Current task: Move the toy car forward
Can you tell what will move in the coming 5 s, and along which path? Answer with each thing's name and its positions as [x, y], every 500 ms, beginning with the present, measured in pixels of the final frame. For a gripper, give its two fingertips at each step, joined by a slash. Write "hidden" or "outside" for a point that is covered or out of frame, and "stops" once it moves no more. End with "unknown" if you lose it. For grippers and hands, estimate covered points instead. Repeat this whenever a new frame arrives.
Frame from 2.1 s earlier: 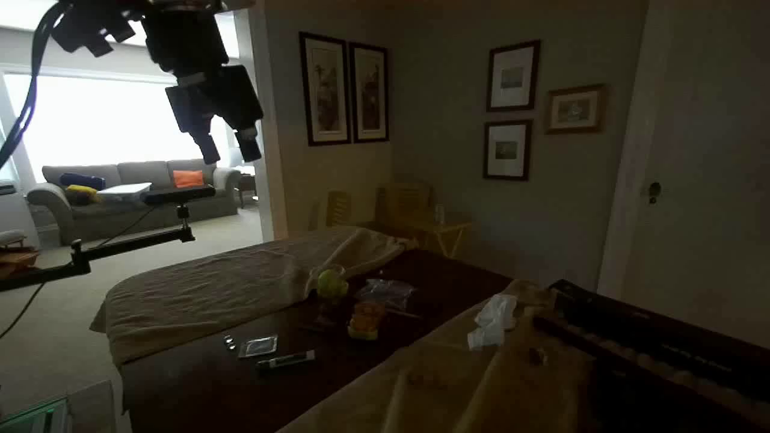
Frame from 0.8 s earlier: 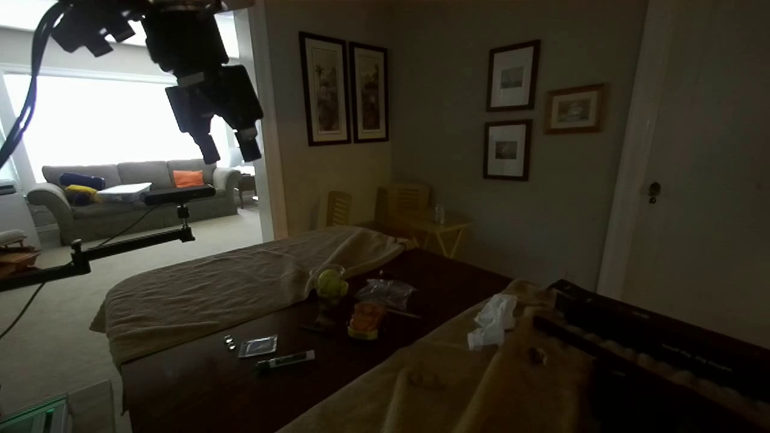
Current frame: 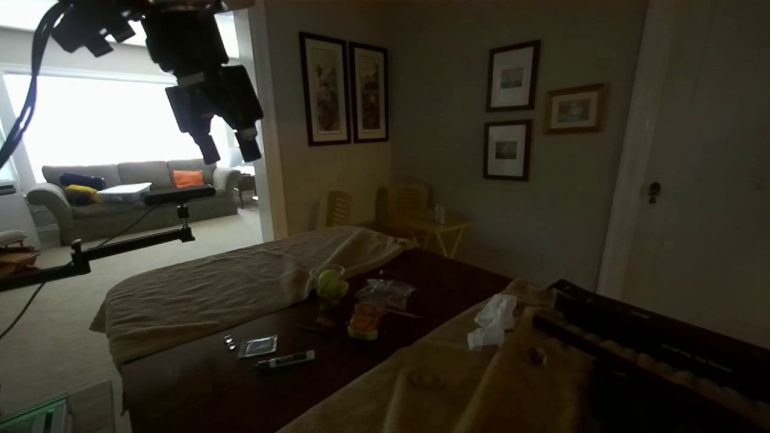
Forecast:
gripper: [255, 159]/[219, 162] [255, 159]/[219, 162] [262, 160]/[226, 162] [309, 175]/[267, 177] [338, 198]/[287, 201] [349, 211]/[298, 213] [360, 215]/[310, 218] [391, 224]/[346, 227] [392, 226]/[354, 226] [389, 246]/[353, 244] [392, 253]/[356, 250]

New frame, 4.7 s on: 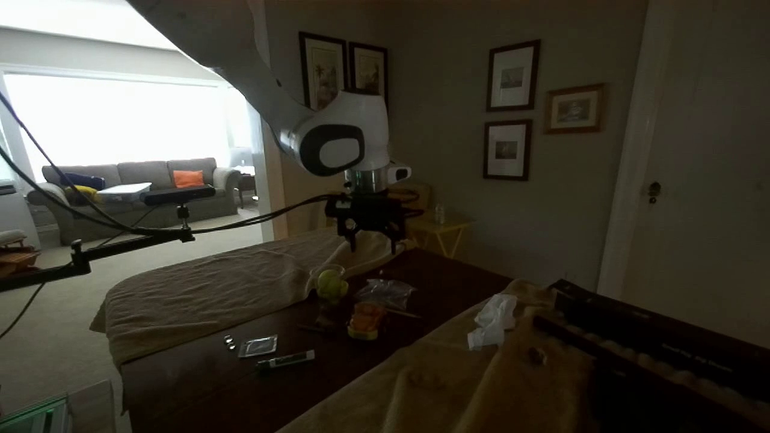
gripper: [393, 253]/[356, 250] [391, 254]/[355, 251] [360, 277]/[325, 270] [353, 307]/[319, 297] [374, 319]/[338, 312] [383, 309]/[345, 307] [379, 307]/[342, 305] [376, 309]/[339, 310] [394, 314]/[359, 315] [399, 303]/[365, 305] [388, 289]/[355, 293]

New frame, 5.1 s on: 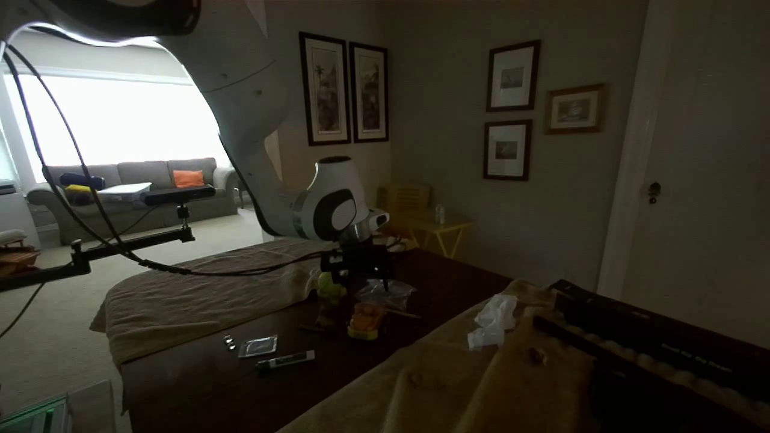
gripper: [385, 289]/[352, 293] [385, 300]/[351, 302] [386, 303]/[352, 304] [380, 304]/[347, 302] [382, 314]/[349, 310] [383, 320]/[349, 316] [383, 315]/[349, 313] [386, 315]/[352, 314] [388, 318]/[355, 316] stops

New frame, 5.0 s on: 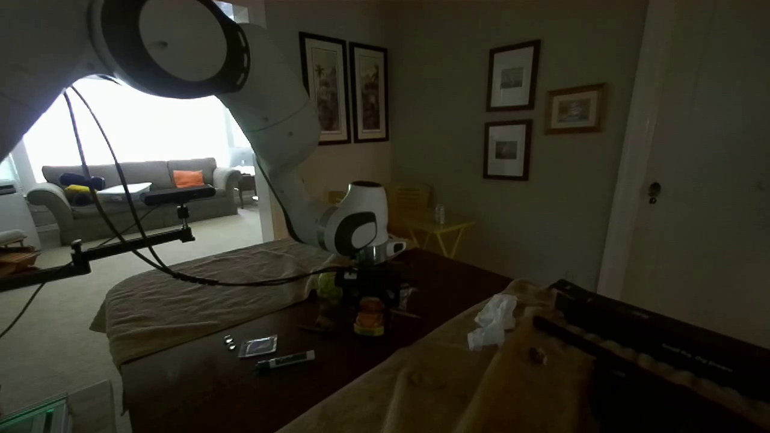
gripper: [386, 317]/[360, 316] [386, 317]/[360, 316] [385, 318]/[359, 317] [385, 319]/[359, 317] [388, 322]/[355, 319] [386, 323]/[352, 319] [385, 302]/[351, 299] [376, 299]/[354, 296] [369, 303]/[366, 302] [370, 311]/[370, 311] [374, 309]/[373, 309]

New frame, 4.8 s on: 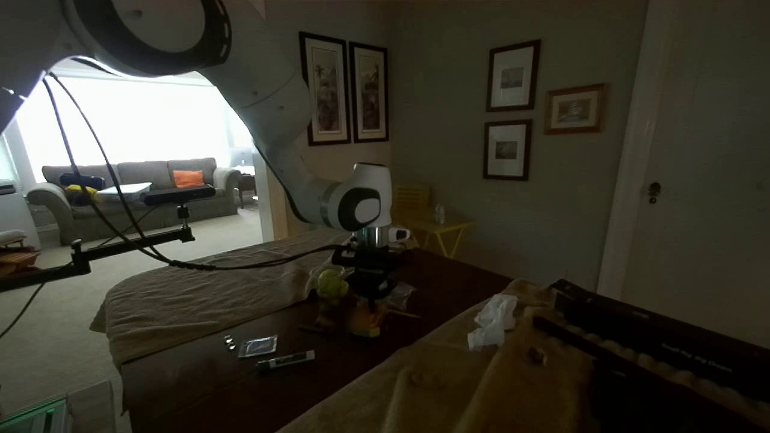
orange toy car: [368, 319] [370, 316] [371, 314] [368, 317] [344, 332] [320, 346] [302, 357] [316, 347] [330, 337] [354, 323] [409, 295]
marker with green cap: [285, 361] [285, 361] [285, 361] [284, 361] [268, 368] [252, 375] [237, 382] [228, 385] [219, 388] [212, 391] [212, 391]
thin wooden stick: [393, 312] [393, 312] [393, 312] [393, 312] [393, 312] [393, 312] [393, 312] [393, 312] [393, 312] [397, 309] [411, 293]
gripper: [373, 311]/[372, 311] [375, 306]/[374, 306] [375, 306]/[375, 306] [373, 309]/[372, 309] [355, 318]/[355, 318] [329, 335]/[328, 335] [293, 350]/[293, 349] [273, 358]/[269, 356] [291, 352]/[269, 338] [333, 298]/[294, 287] [340, 289]/[302, 281]

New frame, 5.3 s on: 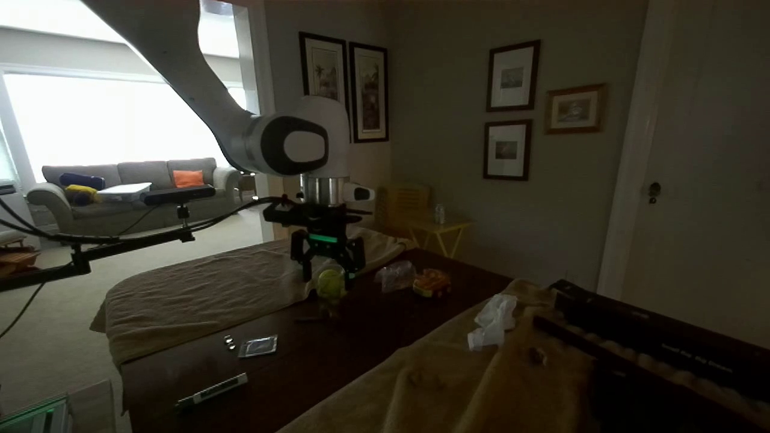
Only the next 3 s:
orange toy car: [432, 284] [468, 268] hidden hidden hidden hidden hidden
gripper: [348, 288]/[310, 281] [353, 293]/[316, 286] [356, 298]/[320, 291] stops

